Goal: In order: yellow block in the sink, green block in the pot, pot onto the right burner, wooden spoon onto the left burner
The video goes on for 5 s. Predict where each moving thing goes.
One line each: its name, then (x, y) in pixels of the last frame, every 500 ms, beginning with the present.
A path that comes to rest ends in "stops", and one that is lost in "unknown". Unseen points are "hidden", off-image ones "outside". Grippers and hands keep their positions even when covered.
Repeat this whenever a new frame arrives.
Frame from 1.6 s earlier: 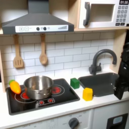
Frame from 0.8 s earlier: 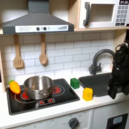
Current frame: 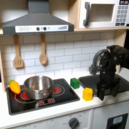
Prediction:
gripper: (107, 94) (101, 91) (96, 95) (94, 96) (92, 96) (91, 93) (90, 94) (89, 96) (88, 97) (86, 97) (86, 96)

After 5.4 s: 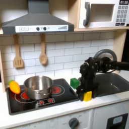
yellow hexagonal block: (87, 95) (88, 93) (90, 91) (91, 89) (94, 88) (97, 88) (98, 87) (99, 88) (98, 89) (98, 90) (101, 94)
gripper: (86, 96) (86, 96) (87, 94) (91, 90) (93, 90) (96, 89) (98, 88) (98, 89) (98, 90) (98, 91) (100, 95)

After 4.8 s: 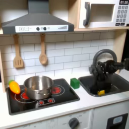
gripper: (100, 94) (101, 96) (101, 97) (101, 97) (102, 94) (103, 91) (98, 86) (94, 79) (87, 76) (82, 78) (79, 79)

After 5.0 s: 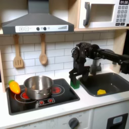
green block: (75, 83) (75, 83) (75, 83) (75, 83) (76, 83) (77, 81) (76, 78) (71, 75) (65, 74) (57, 74) (50, 74)
gripper: (79, 79) (77, 82) (75, 84) (75, 83) (75, 84) (76, 82) (74, 78) (71, 75) (64, 71) (54, 71) (46, 73)

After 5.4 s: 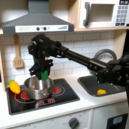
green block: (44, 75) (41, 78) (39, 81) (37, 84) (38, 85) (39, 86) (40, 88) (40, 89) stops
gripper: (42, 75) (39, 78) (37, 81) (36, 84) (37, 84) (38, 86) (39, 88) (39, 88) (41, 82) (44, 74) (52, 77)

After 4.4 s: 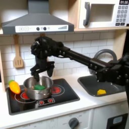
gripper: (43, 75) (51, 76) (53, 77) (50, 80) (50, 82) (51, 83) (51, 82) (51, 78) (51, 84) (53, 86) (53, 86)

